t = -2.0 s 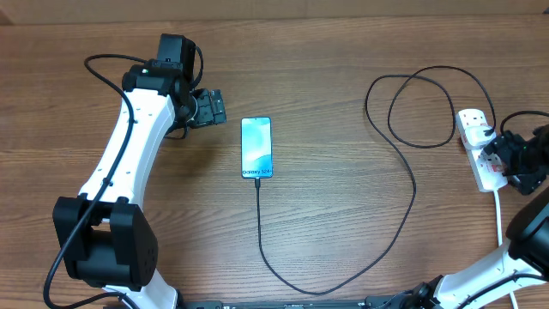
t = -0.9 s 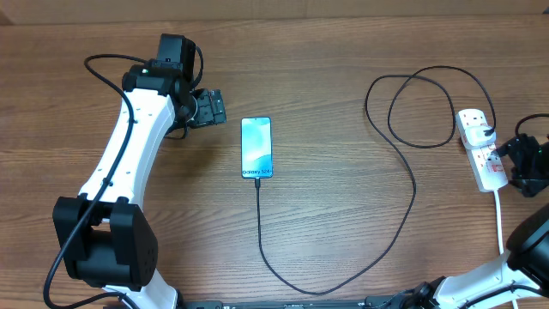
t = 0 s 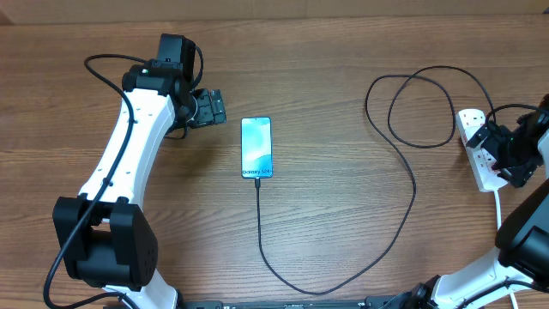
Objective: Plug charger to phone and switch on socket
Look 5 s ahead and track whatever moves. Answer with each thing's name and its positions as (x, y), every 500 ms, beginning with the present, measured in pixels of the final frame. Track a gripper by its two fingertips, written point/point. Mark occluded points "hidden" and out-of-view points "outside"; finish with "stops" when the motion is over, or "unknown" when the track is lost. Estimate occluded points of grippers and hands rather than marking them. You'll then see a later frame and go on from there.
robot's left gripper: (177, 125)/(219, 117) (177, 125)/(219, 117) (178, 125)/(219, 117) (192, 109)/(239, 106) (186, 115)/(239, 116) (196, 133)/(244, 135) (213, 139)/(255, 146) (210, 167)/(249, 178) (205, 179)/(243, 191) (193, 183)/(232, 193) (193, 183)/(232, 193)

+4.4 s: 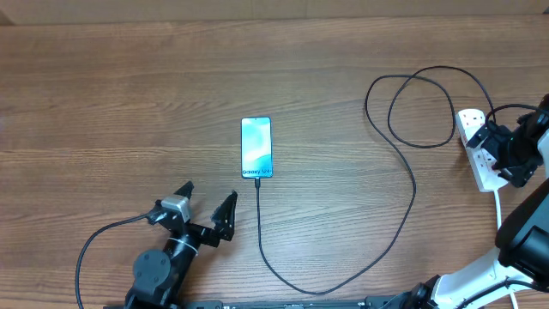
robot's right gripper: (470, 145)/(500, 173) (470, 145)/(500, 173) (470, 145)/(500, 173) (470, 145)/(500, 173) (470, 145)/(500, 173) (470, 145)/(500, 173) (470, 144)/(501, 172) (470, 144)/(501, 172) (472, 142)/(503, 170) (482, 101)/(523, 127) (476, 99)/(517, 124)

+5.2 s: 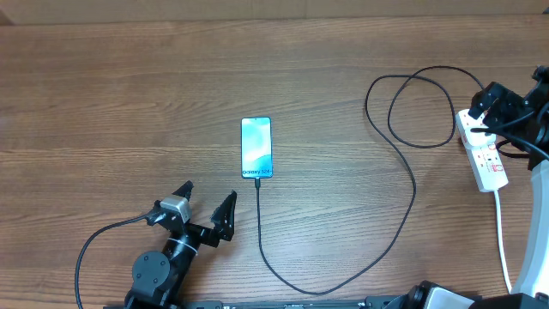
robot's right gripper: (476, 100)/(517, 124) (476, 100)/(517, 124) (476, 100)/(517, 124) (453, 92)/(498, 111) (400, 103)/(450, 109) (364, 122)/(405, 123) (356, 168)/(393, 168) (360, 198)/(396, 197) (364, 193)/(401, 190) (372, 180)/(412, 174) (376, 179)/(417, 171)

